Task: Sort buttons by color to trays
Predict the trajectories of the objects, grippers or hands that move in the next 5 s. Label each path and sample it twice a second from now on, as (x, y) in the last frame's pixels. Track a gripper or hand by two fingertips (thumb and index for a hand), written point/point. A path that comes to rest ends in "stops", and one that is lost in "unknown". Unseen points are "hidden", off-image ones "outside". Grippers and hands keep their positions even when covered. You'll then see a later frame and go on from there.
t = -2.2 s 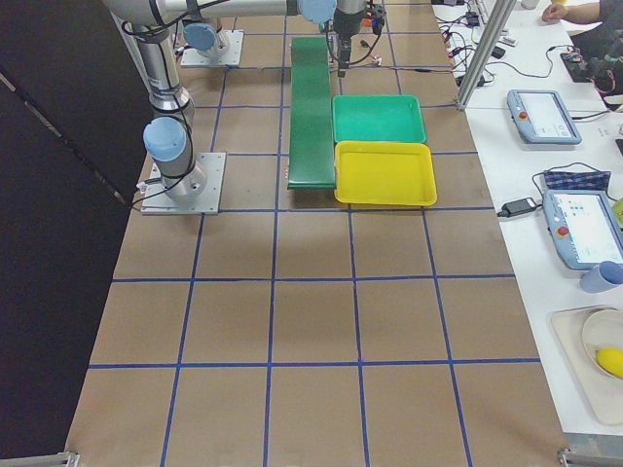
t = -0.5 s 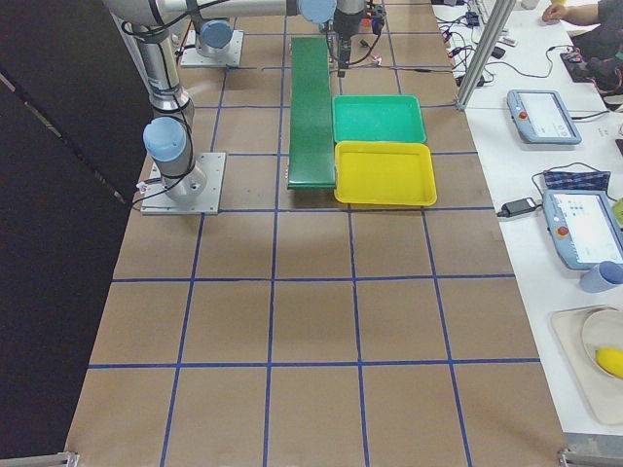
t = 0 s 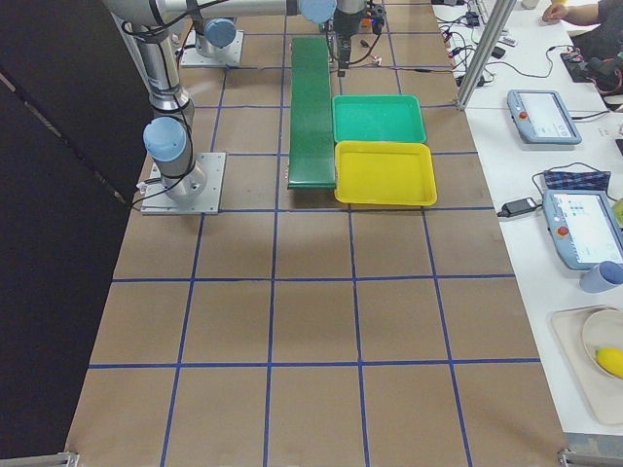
orange cylinder: hidden hidden hidden hidden hidden hidden hidden (313, 21) (312, 29) (309, 41) (309, 48)
robot's left gripper: outside/(350, 1) (344, 3)/(350, 11) (340, 11)/(347, 19) (340, 15)/(345, 20) (343, 8)/(348, 13) (336, 3)/(343, 8) (322, 12)/(331, 18) (308, 25)/(317, 31) (304, 36)/(314, 42) (304, 35)/(319, 45) (314, 16)/(326, 29)

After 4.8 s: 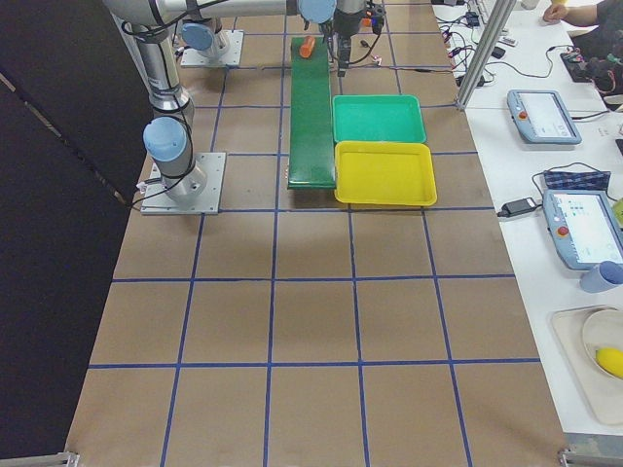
orange cylinder: (308, 47) (310, 50) (312, 53) (312, 56) (312, 59) (312, 61) (312, 64) (312, 66) (312, 69) (312, 71) (312, 74)
robot's left gripper: (307, 28)/(323, 40) (321, 3)/(329, 15) outside/(335, 10) (341, 8)/(338, 19) (343, 15)/(338, 25) (341, 20)/(337, 30) (341, 23)/(339, 27) (342, 16)/(341, 20) (337, 18)/(337, 22) (320, 36)/(320, 40) (313, 43)/(314, 48)

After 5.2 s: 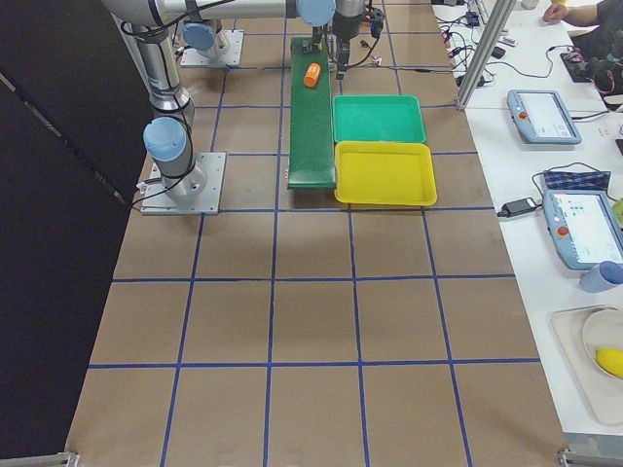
orange cylinder: (312, 75) (312, 77) (312, 80) (311, 83) (311, 86) (311, 88) (311, 91) (311, 94) (311, 97) (311, 100) (311, 103)
yellow push button: (311, 47) (311, 49) (312, 51) (312, 54) (312, 56) (312, 59) (312, 61) (312, 64) (312, 66) stops
robot's left gripper: (313, 42)/(313, 49) (322, 23)/(324, 35) (324, 11)/(328, 21) (324, 16)/(327, 25) (325, 23)/(327, 32) (328, 26)/(328, 31) (326, 15)/(327, 20) (327, 26)/(328, 31) (321, 41)/(322, 46) (315, 44)/(316, 50) (317, 34)/(319, 46)

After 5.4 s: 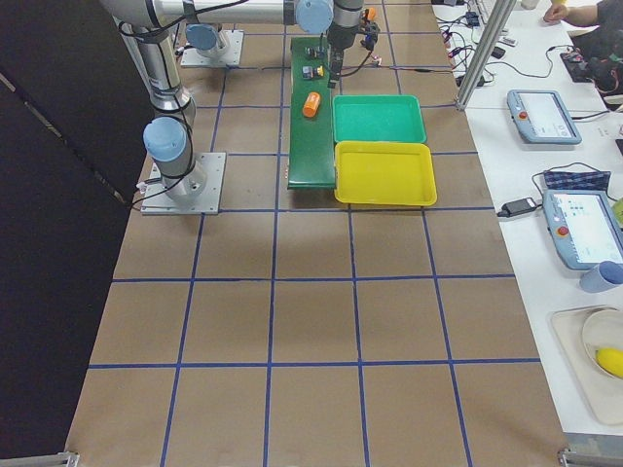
orange cylinder: (311, 105) (311, 109) (311, 112) (311, 116) (311, 119) (312, 122) (312, 126) (312, 129) (312, 133) (312, 136) (312, 140)
yellow push button: (312, 73) (312, 76) (312, 79) (312, 82) (312, 85) (313, 88) (313, 91) (313, 94) (313, 97) (313, 100) (313, 103)
green push button: (315, 53) (315, 56) (315, 59) (315, 62) (315, 65) (315, 67) (315, 70) (315, 73) (315, 76) (315, 79) hidden
robot's left gripper: (326, 14)/(331, 26) (326, 3)/(329, 13) (339, 2)/(340, 12) (348, 10)/(348, 19) (352, 14)/(350, 23) (352, 12)/(350, 22) (334, 7)/(333, 16) (327, 6)/(325, 15) (325, 9)/(324, 18) stops
robot's right gripper: (332, 69)/(331, 87) (332, 69)/(330, 88) (331, 69)/(330, 88) (331, 70)/(330, 88) (331, 70)/(330, 88) (330, 74)/(328, 92) (329, 74)/(328, 92) (329, 74)/(328, 92) (329, 73)/(327, 92) (324, 76)/(323, 94) (305, 84)/(303, 102)

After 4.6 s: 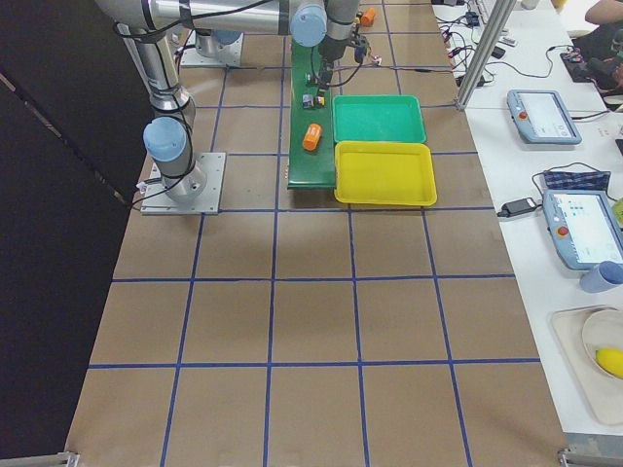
orange cylinder: (312, 137) (312, 140) (312, 144) (312, 147) (312, 151) (312, 154) (312, 158) (312, 161) (312, 164) (312, 167) (312, 170)
yellow push button: (313, 101) (313, 104) (313, 107) (313, 110) (313, 113) (313, 116) (314, 119) (314, 122) (314, 124) (332, 136) (352, 150)
green push button: (315, 80) hidden hidden hidden hidden hidden (316, 94) hidden hidden hidden hidden
human hand: outside outside outside (596, 31)/(600, 38) (582, 25)/(584, 32) (569, 20)/(569, 26) (560, 16)/(558, 22) stops
robot's left gripper: (324, 12)/(323, 20) (324, 11)/(322, 20) (324, 12)/(322, 21) (324, 13)/(322, 21) (325, 11)/(324, 19) (329, 13)/(330, 21) (323, 29)/(328, 38) (311, 44)/(316, 53) (316, 27)/(321, 39) (337, 8)/(342, 19) (359, 1)/(360, 10)
robot's right gripper: (321, 78)/(319, 96) (303, 87)/(301, 105) (303, 96)/(302, 113) (316, 96)/(317, 113) (321, 99)/(323, 116) (315, 97)/(318, 114) (311, 107)/(314, 124) (312, 115)/(314, 132) (313, 124)/(315, 132) (336, 128)/(337, 136) (372, 152)/(375, 161)

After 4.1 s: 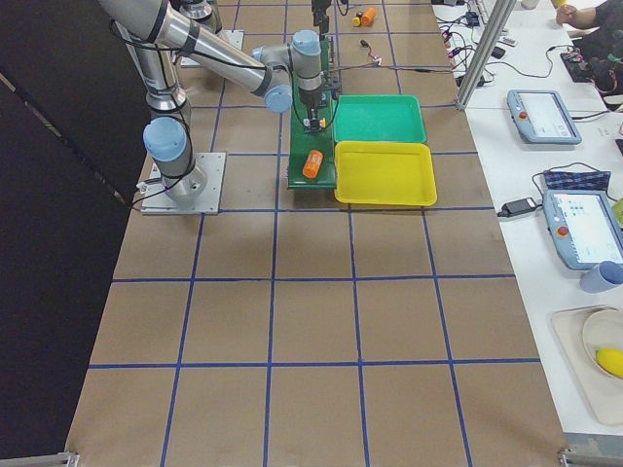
orange cylinder: (312, 164) (312, 168) (312, 171) (312, 174) (308, 194) (304, 213) (299, 217) (295, 221) stops
yellow push button: (314, 125) (335, 139) (355, 152) (376, 166) stops
green push button: hidden hidden hidden (316, 111) (316, 113) (316, 116) (316, 120) (316, 123) (317, 126) (317, 128) (325, 123)
robot's left gripper: (318, 23)/(324, 35) (341, 6)/(346, 16) (361, 2)/(360, 11) (357, 12)/(354, 21) (361, 11)/(357, 21) (360, 11)/(355, 20) (359, 11)/(355, 20) (359, 13)/(355, 22) (358, 16)/(355, 23) (350, 10)/(349, 17) (330, 20)/(332, 27)
robot's right gripper: (314, 124)/(316, 132) (343, 130)/(345, 139) (373, 155)/(377, 164) (375, 155)/(383, 170) (368, 142)/(378, 160) (342, 120)/(350, 137) (321, 113)/(327, 130) (317, 113)/(322, 130) (315, 115)/(320, 132) (314, 120)/(318, 134) (319, 123)/(321, 131)

